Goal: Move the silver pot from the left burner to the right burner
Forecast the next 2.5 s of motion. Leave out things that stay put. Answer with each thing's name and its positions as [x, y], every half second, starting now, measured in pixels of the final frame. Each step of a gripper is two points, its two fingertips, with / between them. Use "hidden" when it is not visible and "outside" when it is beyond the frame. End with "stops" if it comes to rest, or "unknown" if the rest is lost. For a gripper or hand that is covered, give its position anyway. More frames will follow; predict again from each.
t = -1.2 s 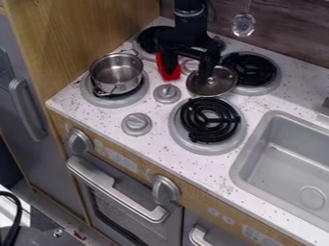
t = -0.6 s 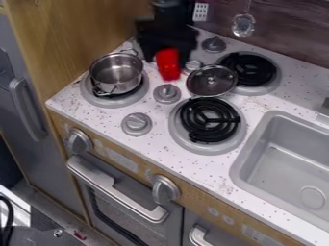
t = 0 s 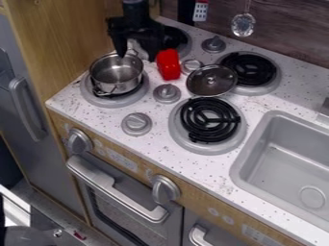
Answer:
silver pot: [117, 74] [117, 73] [119, 68] [121, 62] [159, 83] [189, 117]
black robot gripper: [122, 58]/[151, 62] [120, 74]/[148, 78] [131, 72]/[148, 75] [142, 69]/[148, 72] [183, 97]/[186, 99] [212, 133]/[216, 136]

